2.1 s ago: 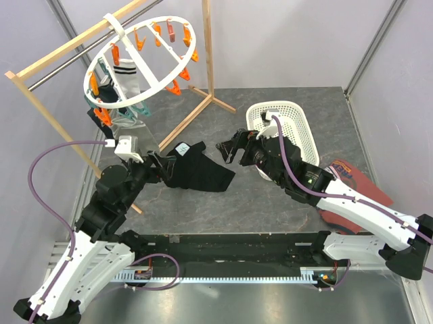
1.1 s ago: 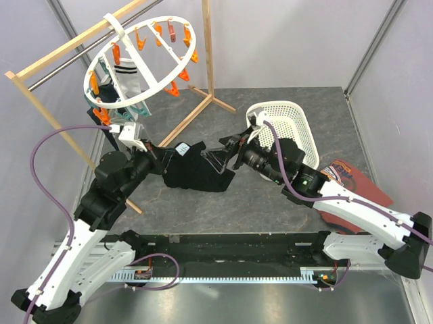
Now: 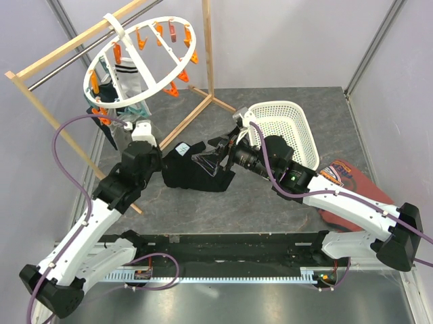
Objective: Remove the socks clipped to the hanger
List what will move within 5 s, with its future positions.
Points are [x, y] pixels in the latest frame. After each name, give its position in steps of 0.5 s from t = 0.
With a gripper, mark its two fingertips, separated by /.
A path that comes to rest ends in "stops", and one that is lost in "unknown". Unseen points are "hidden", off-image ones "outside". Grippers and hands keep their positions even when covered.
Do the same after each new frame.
grey sock with white stripes: [139, 135] [138, 135] [138, 136] [138, 137] [143, 140] [152, 143] [154, 143] [151, 145] [150, 144] [149, 144] [172, 149]
grey sock with white stripes: [123, 136] [123, 136] [123, 136] [124, 137] [125, 138] [126, 140] [128, 145] [129, 148] [129, 148] [128, 147] [133, 149]
navy sock with cartoon figure: [104, 122] [104, 122] [104, 122] [104, 122] [104, 122] [105, 123] [105, 122] hidden hidden hidden [122, 125]
robot's left gripper: [160, 152]/[160, 152] [174, 149]/[174, 149] [162, 152]/[171, 154] [124, 155]/[144, 152] [120, 154]/[140, 151] [120, 147]/[138, 142] [120, 138]/[135, 131] [116, 123]/[131, 116] [111, 116]/[127, 109] [119, 109]/[123, 107] [125, 111]/[130, 110]
robot's right gripper: [193, 156]/[208, 142] [185, 155]/[199, 140] [168, 161]/[182, 144] [145, 163]/[156, 150] [139, 154]/[141, 152] [151, 143]/[151, 143] [158, 155]/[158, 155] [156, 156]/[156, 156] [153, 158]/[153, 158] [152, 158]/[152, 158] [166, 157]/[166, 157]

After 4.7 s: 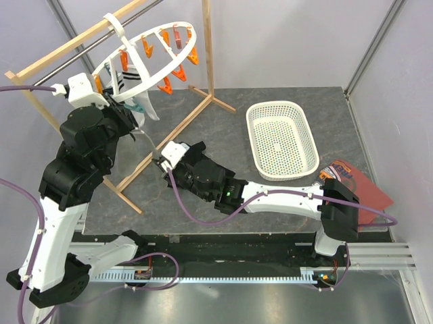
grey sock with white stripes: [150, 143] [186, 152] [243, 140] [273, 139] [271, 145] [271, 145] [271, 145] [271, 145] [271, 145] [271, 145] hidden
grey sock with white stripes: [128, 147] [135, 150] [125, 142] [118, 137] [114, 135] [115, 135] [114, 135] [114, 135] [119, 135] [138, 138] [156, 142]
navy sock with cartoon figure: hidden [122, 125] [123, 118] [123, 113] [123, 111] [122, 110] [123, 109] [125, 109] [124, 106] [121, 105] [117, 112]
robot's left gripper: [119, 109]/[124, 107] [126, 115]/[140, 111] [125, 146]/[146, 143] [118, 150]/[141, 147] [115, 144]/[138, 141] [126, 130]/[132, 130] [138, 135]/[138, 135] [110, 148]/[132, 145] [116, 140]/[121, 139] [137, 135]/[137, 135] [162, 144]/[162, 144]
robot's right gripper: [153, 158]/[153, 158] [190, 144]/[190, 144] [257, 122]/[259, 122] [277, 123]/[293, 125] [267, 118]/[290, 118] [267, 116]/[290, 115] [264, 116]/[286, 116] [260, 119]/[282, 118] [257, 116]/[278, 114] [239, 126]/[260, 120] [199, 156]/[217, 139]

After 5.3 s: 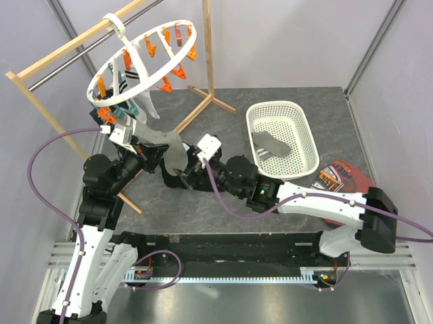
grey sock with white stripes: [160, 142] [155, 136] [150, 131] [151, 132] [157, 126] stops
navy sock with cartoon figure: [112, 115] [111, 115] [109, 119] [112, 124] [115, 125] [116, 127] stops
robot's left gripper: [167, 144]/[167, 144] [169, 144]/[169, 144] [149, 146]/[160, 144] [108, 141]/[122, 133] [101, 131]/[115, 122] [93, 128]/[106, 118] [87, 130]/[100, 119] [98, 122]/[111, 113] [101, 114]/[111, 107] [106, 109]/[106, 109] [104, 111]/[108, 108]
robot's right gripper: [175, 168]/[193, 147] [168, 156]/[181, 143] [174, 141]/[174, 141] [172, 139]/[172, 139] [178, 131]/[178, 131] [179, 131]/[179, 131] [181, 130]/[181, 130] [180, 133]/[180, 133] stops

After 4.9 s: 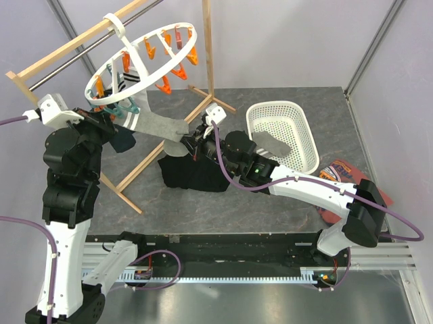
grey sock with white stripes: [159, 128] [159, 128] [158, 130] [158, 129] [158, 129] [158, 130] [182, 150] [254, 136] [284, 131] [287, 144] [287, 144]
navy sock with cartoon figure: [118, 129] [118, 128] [118, 129] [117, 128] [116, 128] [118, 128] [118, 128] [123, 134] [108, 120] stops
robot's left gripper: [106, 110]/[106, 110] [99, 117]/[110, 110] [99, 120]/[110, 112] [97, 117]/[109, 108] [98, 115]/[110, 106] [104, 111]/[108, 108] [107, 110]/[111, 107] [119, 120]/[130, 115] [125, 150]/[135, 145] [124, 140]/[138, 139] [110, 128]/[129, 126]
robot's right gripper: [179, 135]/[179, 135] [179, 135]/[179, 135] [179, 134]/[179, 134] [179, 135]/[179, 135] [179, 135]/[179, 135] [179, 135]/[179, 135] [186, 135]/[186, 135] [261, 120]/[261, 120] [283, 127]/[297, 129] [268, 125]/[290, 126] [261, 117]/[281, 118]

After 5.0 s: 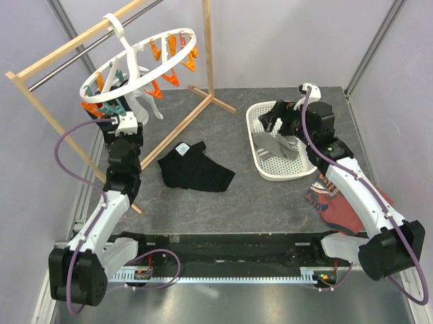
white round clip hanger: [138, 66] [138, 66] [138, 66] [138, 66] [139, 66] [140, 65] [144, 62] [145, 60] stops
navy sock with cartoon figure: [108, 123] [108, 123] [108, 123] [111, 122] [120, 120] [135, 116] [144, 119] [150, 125] [157, 127] [165, 128] [168, 127]
robot's left gripper: [110, 128]/[129, 126] [120, 120]/[120, 120] [123, 126]/[132, 126] [98, 130]/[121, 128] [120, 123]/[120, 123] [143, 125]/[143, 125] [157, 129]/[157, 129] [163, 136]/[163, 136] [174, 144]/[174, 144] [181, 145]/[181, 145] [185, 143]/[185, 143]
robot's right gripper: [261, 117]/[281, 118] [260, 111]/[280, 111] [256, 111]/[275, 111] [256, 112]/[275, 111] [257, 111]/[277, 109] [237, 102]/[257, 98] [170, 114]/[190, 95] [153, 88]/[179, 72] [182, 53]/[206, 44] [185, 81]/[207, 67] [199, 135]/[213, 111]

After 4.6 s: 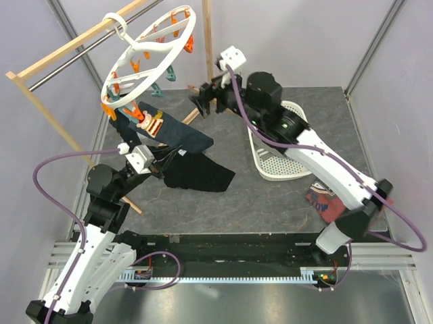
navy sock with cartoon figure: [166, 128] [168, 126] [169, 124] [169, 122] [166, 119] [165, 116] [170, 109] [173, 104] stops
robot's left gripper: [182, 144]/[182, 144] [185, 144]/[185, 144] [180, 137]/[188, 145] [164, 135]/[178, 143] [148, 129]/[164, 134] [144, 128]/[159, 133] [133, 123]/[147, 123] [117, 119]/[125, 115] [121, 115]/[128, 109] [124, 111]/[131, 107] [126, 108]/[133, 105]
robot's right gripper: [191, 95]/[212, 79] [197, 141]/[209, 117] [199, 137]/[199, 137] [199, 135]/[199, 135] [191, 129]/[191, 129] [192, 121]/[192, 121] [199, 104]/[199, 104] [200, 103]/[200, 103] [200, 100]/[200, 100] [200, 101]/[200, 101] [199, 103]/[199, 103]

